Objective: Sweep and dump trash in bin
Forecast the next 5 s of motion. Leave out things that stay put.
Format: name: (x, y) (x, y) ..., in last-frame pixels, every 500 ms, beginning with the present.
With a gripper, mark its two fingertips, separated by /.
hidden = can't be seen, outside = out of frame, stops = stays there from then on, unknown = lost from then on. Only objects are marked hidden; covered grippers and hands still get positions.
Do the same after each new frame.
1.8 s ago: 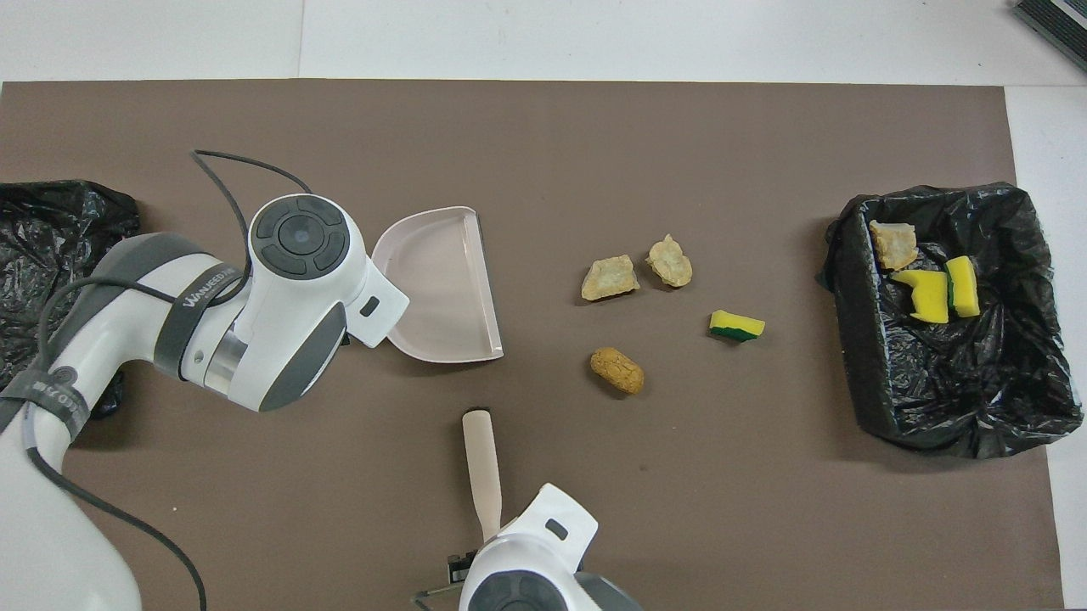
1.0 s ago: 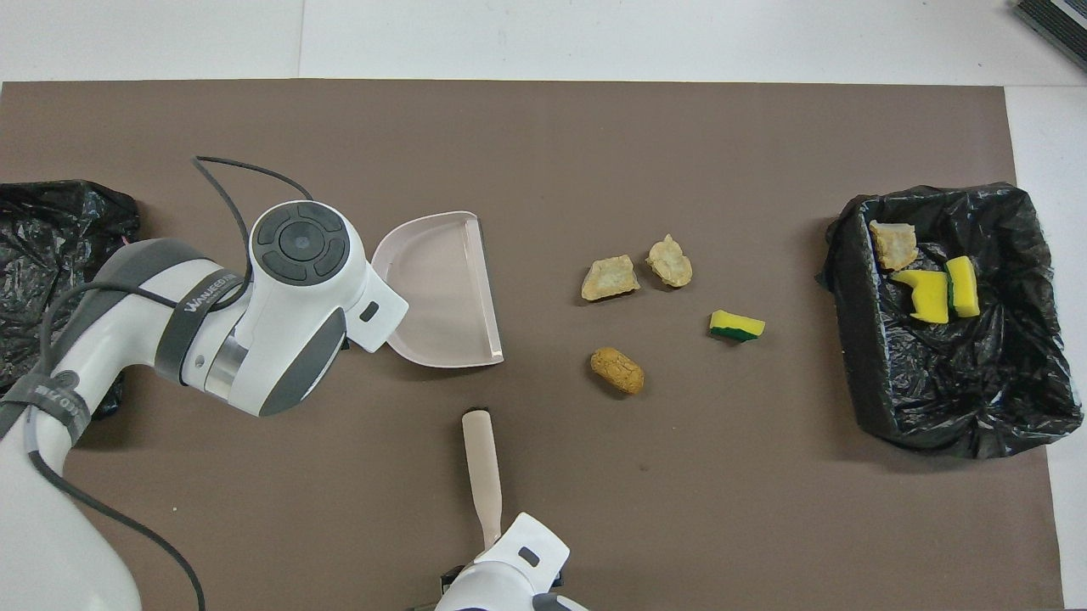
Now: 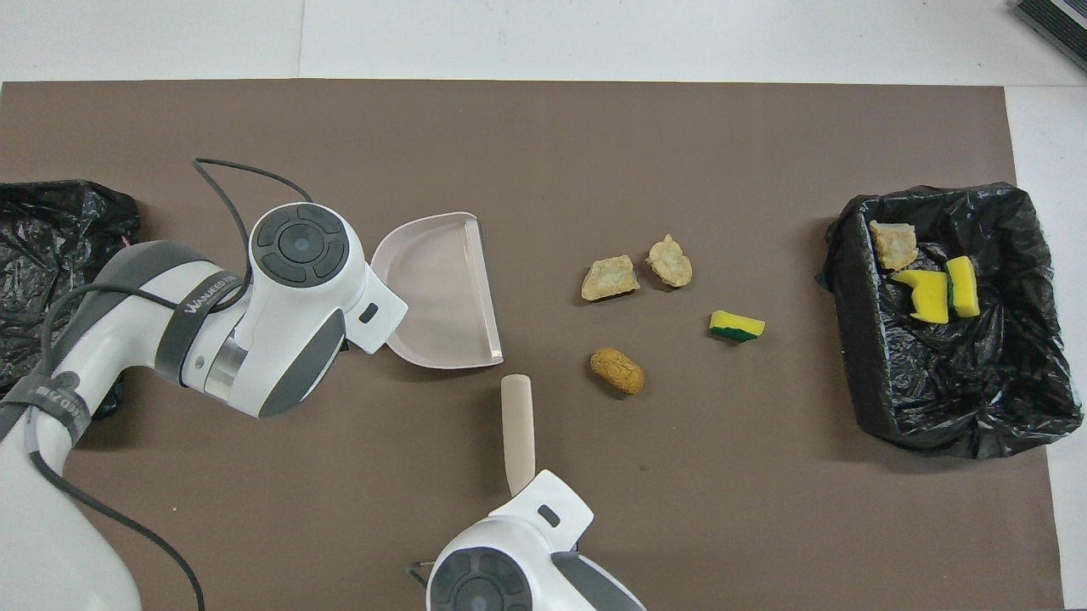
beige dustpan: (411, 295) (411, 297) (414, 314) stops
beige hand brush: (521, 482) (630, 406) (771, 396) (811, 407) (776, 391) (702, 383) (585, 389) (494, 374) (535, 346) (681, 323) (755, 290)
yellow-green sponge piece: (737, 326) (737, 326) hidden (737, 326) (723, 325) (654, 324) (530, 333) (401, 328) (397, 314) stops
brown oval nugget: (617, 370) (617, 370) (617, 370) (617, 370) (617, 370) (606, 370) (555, 372) (482, 372) (484, 372) (486, 369) (489, 355)
robot's left gripper: (336, 316)/(333, 294) (338, 317)/(335, 296) (341, 334)/(339, 313) (340, 338)/(338, 317) stops
robot's right gripper: (533, 535)/(514, 536) (635, 468)/(614, 465) (776, 439)/(754, 436) (826, 448)/(805, 447) (796, 430)/(777, 431) (721, 416)/(704, 418) (597, 435)/(580, 438) (504, 417)/(485, 419) (545, 390)/(525, 389) (685, 378)/(664, 379) (783, 320)/(764, 324)

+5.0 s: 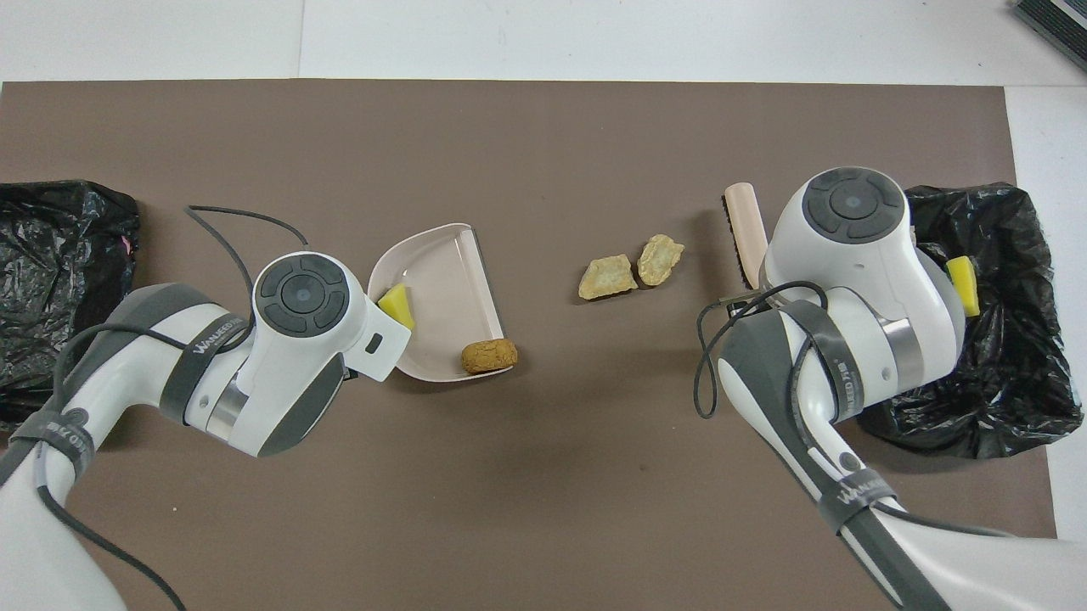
beige dustpan: (413, 312) (413, 312) (413, 312) (412, 311) (377, 306) (299, 295) (188, 292) (92, 297) hidden hidden hidden
beige hand brush: (759, 289) (650, 315) (517, 348) (509, 358) (564, 360) (551, 399) (519, 454) (479, 502) (476, 507) stops
yellow-green sponge piece: (394, 307) (394, 307) (395, 304) (399, 281) (370, 271) (295, 259) (187, 255) (92, 261) hidden hidden hidden
brown oval nugget: (489, 355) (481, 355) (427, 352) (407, 334) (372, 327) (290, 318) (181, 318) (88, 326) hidden hidden (2, 272)
angular pale bread piece: (606, 277) (570, 293) (457, 334) (436, 334) (411, 328) (334, 320) (227, 320) (136, 328) hidden hidden (19, 338)
rounded pale bread piece: (659, 260) (614, 285) (490, 340) (468, 347) (448, 349) (370, 344) (264, 344) (175, 348) hidden hidden (36, 365)
robot's left gripper: (341, 342)/(335, 321) (341, 342)/(335, 321) (341, 342)/(336, 321) (342, 340)/(336, 319) (334, 331)/(331, 310) (247, 306)/(244, 283) (85, 317)/(82, 292) outside outside outside outside
robot's right gripper: (783, 320)/(764, 324) (676, 342)/(660, 347) (535, 380)/(518, 386) (533, 403)/(515, 409) (614, 393)/(594, 395) (605, 420)/(585, 421) (528, 507)/(508, 508) (485, 563)/(467, 563) (487, 560)/(462, 561) (521, 524)/(449, 526) (622, 387)/(543, 399)

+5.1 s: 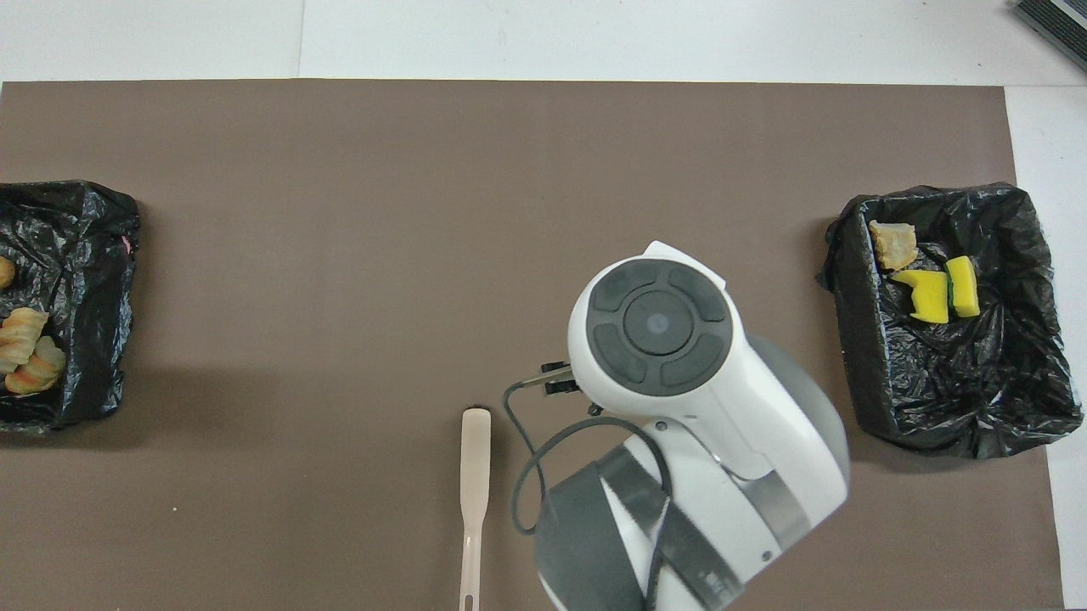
beige dustpan: hidden hidden hidden hidden hidden hidden hidden (63, 258) (207, 241) (335, 230) (442, 232)
robot's left gripper: outside outside outside outside outside outside outside outside (115, 303)/(98, 281) (289, 307)/(265, 295) (420, 302)/(397, 296)
robot's right gripper: (651, 365)/(571, 380) (836, 262)/(756, 293) (975, 232)/(887, 251) (1004, 233)/(915, 246) (1022, 265)/(932, 273) (1016, 282)/(927, 288) (1016, 282)/(927, 288) (1016, 282)/(927, 288) (1018, 283)/(929, 289) (1020, 288)/(931, 294) (1020, 293)/(931, 298)

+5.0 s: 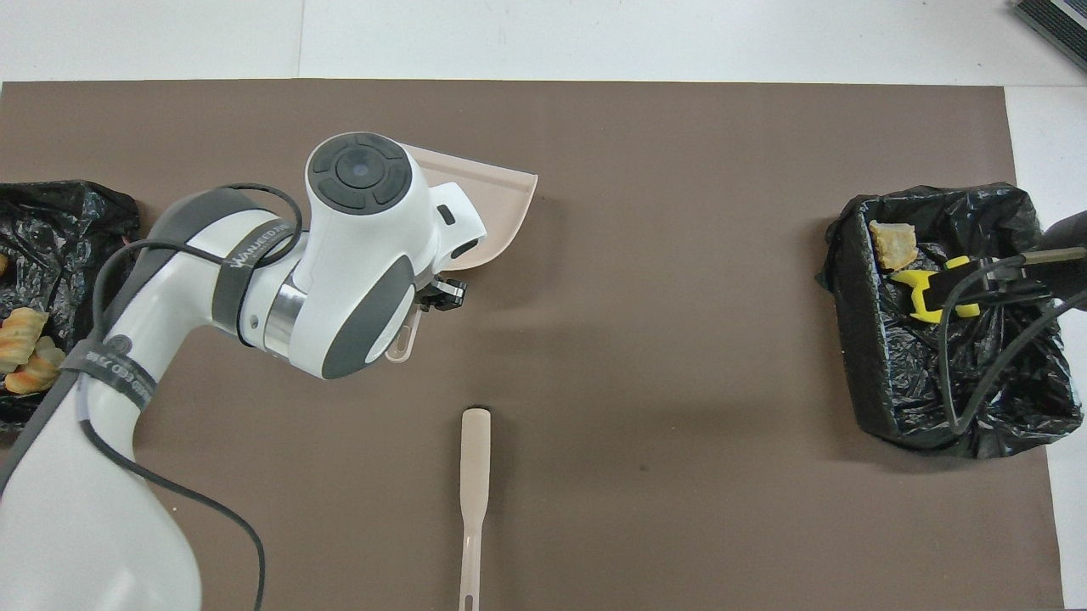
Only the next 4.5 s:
beige dustpan: (447, 231) (480, 249) (504, 262) stops
robot's left gripper: (425, 302)/(403, 296) (471, 314)/(449, 311) (512, 328)/(491, 326) (513, 320)/(478, 318) (484, 304)/(415, 302) (334, 288)/(249, 282) (182, 303)/(82, 295) (156, 303)/(54, 298) (124, 307)/(20, 306) (107, 315)/(3, 316)
robot's right gripper: (1020, 293)/(931, 298) (1023, 299)/(934, 305) (1023, 301)/(935, 306) (1026, 304)/(937, 309) (1026, 304)/(936, 310) (1024, 304)/(935, 310) (1025, 304)/(936, 310) (1020, 301)/(930, 308) (1029, 281)/(938, 284) (1028, 276)/(936, 276)

